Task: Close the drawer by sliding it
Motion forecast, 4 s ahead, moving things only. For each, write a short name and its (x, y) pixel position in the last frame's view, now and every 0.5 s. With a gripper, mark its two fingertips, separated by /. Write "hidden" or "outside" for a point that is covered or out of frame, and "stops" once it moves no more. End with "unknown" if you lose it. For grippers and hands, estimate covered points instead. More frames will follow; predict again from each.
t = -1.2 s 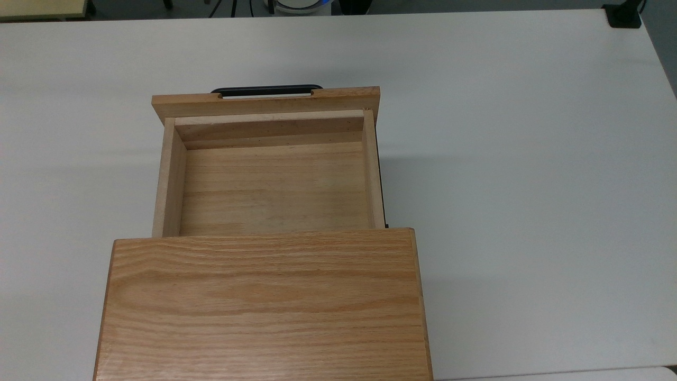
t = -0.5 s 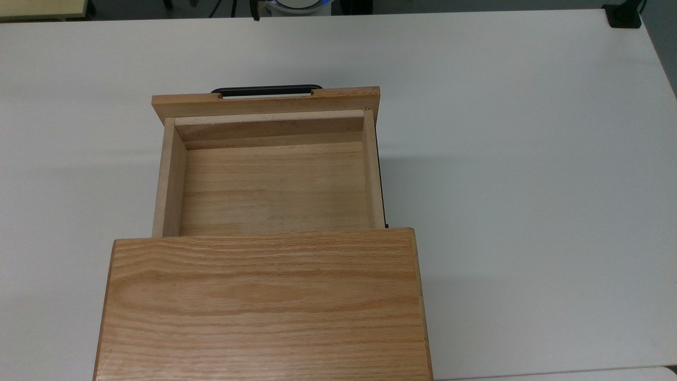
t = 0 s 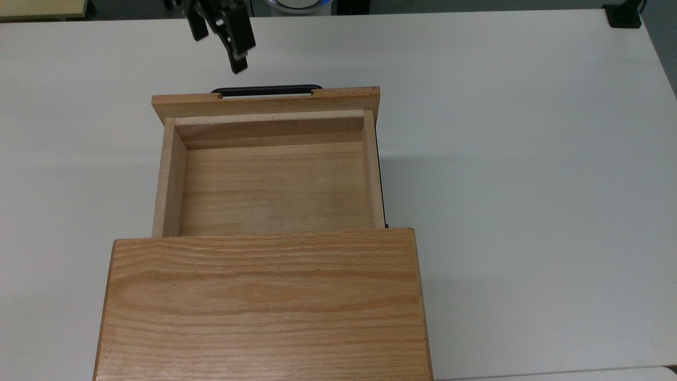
wooden drawer with black handle: (271, 173) (271, 173) (271, 173) (271, 173) (270, 212) (268, 272) (267, 309) stops
black robot gripper: (200, 38)/(238, 71) (212, 64)/(262, 82) (221, 67)/(260, 69) (247, 86)/(262, 86) (253, 137)/(262, 137) (257, 201)/(264, 201) (257, 236)/(270, 236) (233, 175)/(278, 181) (219, 63)/(282, 71)

